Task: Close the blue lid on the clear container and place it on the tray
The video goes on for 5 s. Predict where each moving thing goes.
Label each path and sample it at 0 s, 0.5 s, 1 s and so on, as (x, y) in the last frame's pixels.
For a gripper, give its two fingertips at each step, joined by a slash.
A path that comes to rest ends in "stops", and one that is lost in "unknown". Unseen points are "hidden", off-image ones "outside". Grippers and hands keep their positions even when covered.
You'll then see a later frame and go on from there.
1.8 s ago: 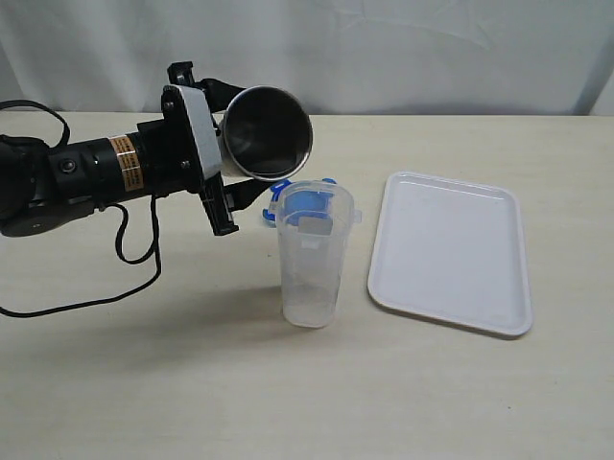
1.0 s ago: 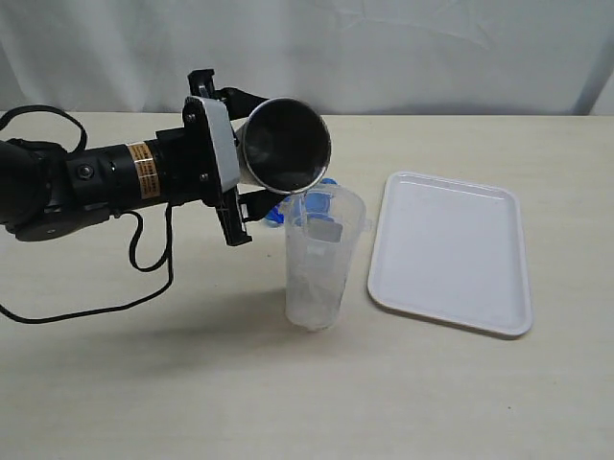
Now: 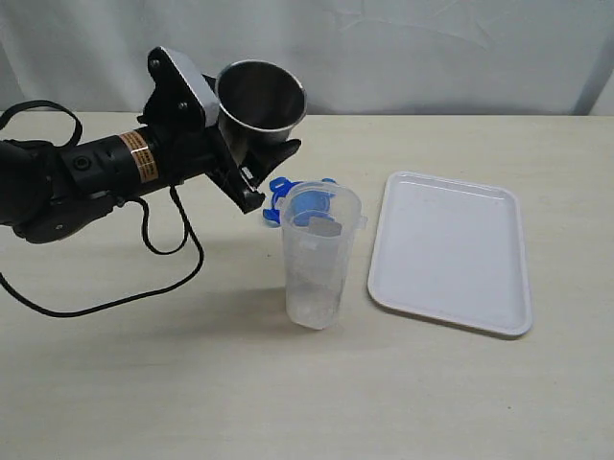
steel cup: (257, 113) (222, 110) (187, 108) (157, 108) (145, 121) (149, 126) (154, 130) (157, 134) stops
robot's left gripper: (254, 91)/(293, 143) (162, 42)/(210, 60) (154, 53)/(198, 63) (142, 94)/(183, 106) (133, 101)/(174, 113) (137, 110)/(177, 122) (146, 113)/(184, 128) (152, 115)/(194, 135) (153, 114)/(194, 136) (152, 115)/(200, 139) (157, 120)/(201, 147)

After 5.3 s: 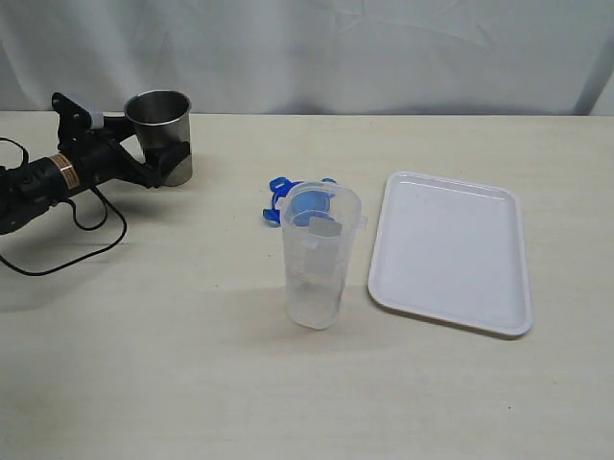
robot's left gripper: (141, 122)/(184, 148) (148, 123)/(185, 153) (137, 133)/(169, 166) (110, 143)/(136, 174) (94, 104)/(119, 131) (190, 107)/(213, 137) (271, 150)/(285, 200) (245, 196)/(270, 269) (229, 217)/(264, 278) (197, 187)/(248, 221) (208, 208)/(247, 202)

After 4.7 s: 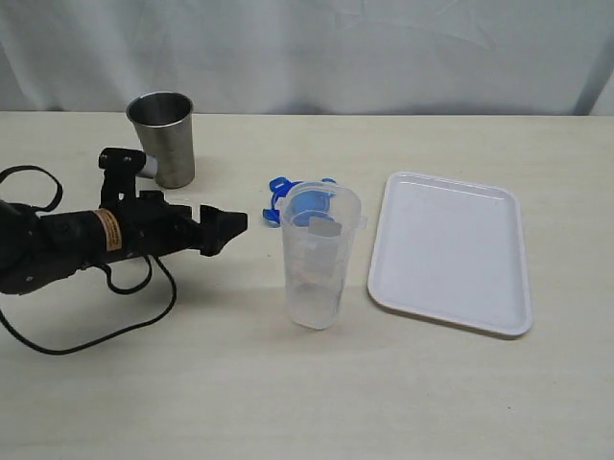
blue lid: (302, 202) (302, 202) (302, 202) (302, 202) (302, 202) (302, 202) (302, 202) (306, 199) (307, 195) (298, 187) (282, 161)
robot's left gripper: (189, 213)/(242, 221) (233, 210)/(246, 206) (244, 219)/(255, 215) (240, 215)/(270, 207) (242, 224)/(272, 209) (248, 221)/(276, 202) (256, 224)/(277, 210) (270, 221)/(288, 205) (279, 212)/(280, 211) (266, 191)/(266, 190) (258, 150)/(259, 150)

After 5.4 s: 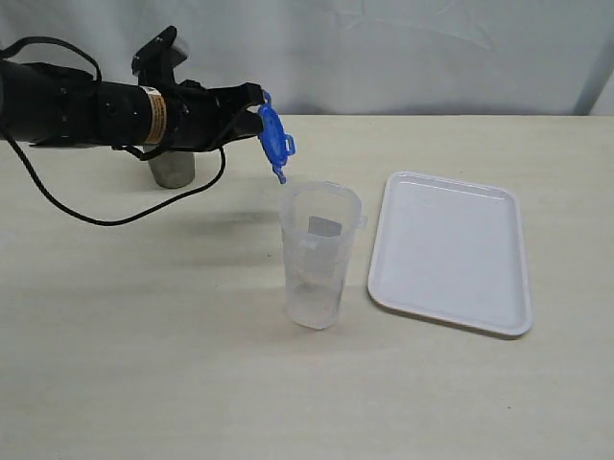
blue lid: (274, 136) (278, 94) (314, 71) (358, 79) (365, 74) (342, 57) (347, 83) (344, 121) (341, 150) (342, 151) (344, 161)
robot's left gripper: (256, 125)/(257, 125) (249, 87)/(250, 87) (272, 47)/(272, 47) (297, 79)/(297, 81) (317, 60)/(317, 62) (309, 52)/(309, 53) (309, 78)/(310, 80) (302, 141)/(302, 143) (298, 137)/(298, 139) (304, 142)/(304, 143) (305, 159)/(305, 161)

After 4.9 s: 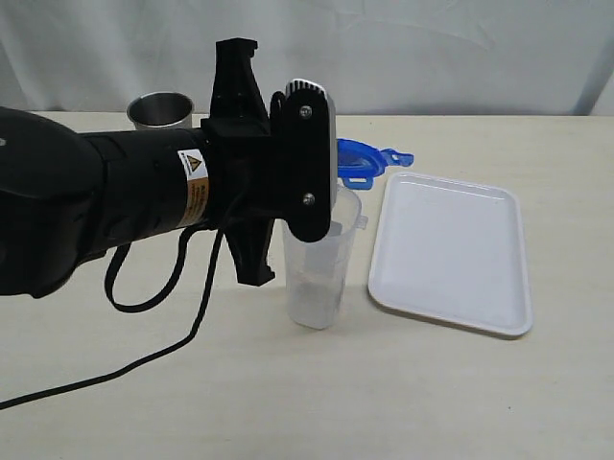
blue lid: (345, 159) (340, 170) (346, 173) (347, 174) (347, 174) (347, 174) (347, 174) (345, 169) (342, 158) (346, 120) (328, 102)
robot's left gripper: (307, 151)/(307, 153) (302, 166)/(302, 167) (307, 170)/(307, 172) (309, 171)/(309, 173) (308, 171)/(308, 173) (308, 172)/(308, 174) (309, 172)/(309, 174) (309, 172)/(309, 174) (308, 153)/(309, 189) (227, 35)/(256, 99) (18, 40)/(54, 55)
robot's right gripper: outside outside outside outside (456, 136)/(467, 77) (391, 195)/(406, 141) (377, 193)/(388, 150) (361, 181)/(367, 160) (374, 168)/(378, 154) (383, 134)/(386, 119) (351, 113)/(356, 95)

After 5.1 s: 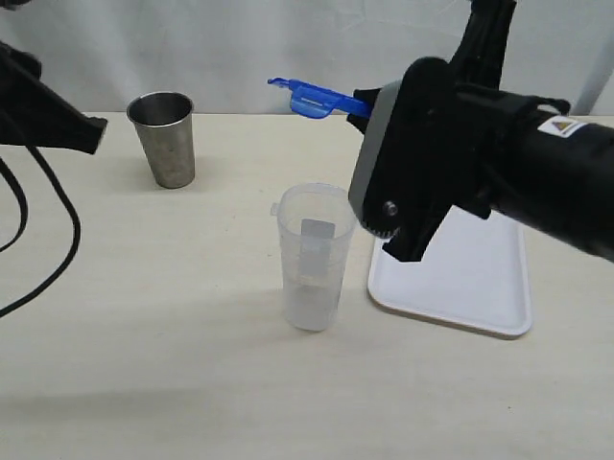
blue lid: (323, 100) (305, 160) (300, 185) (304, 188) (308, 190) (310, 192) (312, 193) stops
robot's left gripper: outside/(20, 69) (77, 103)/(101, 116) (120, 105)/(139, 120) (207, 143)/(207, 143) (247, 155)/(247, 155) (256, 164)/(256, 164) (285, 182)/(285, 182) (288, 186)/(288, 186) stops
robot's right gripper: (362, 117)/(367, 100) (318, 190)/(315, 174) (345, 181)/(341, 167) (340, 179)/(334, 167) (332, 198)/(326, 187) (333, 201)/(326, 189) (335, 201)/(329, 188) (335, 201)/(330, 189) (341, 193)/(334, 173) (344, 192)/(339, 172) (345, 196)/(338, 167)

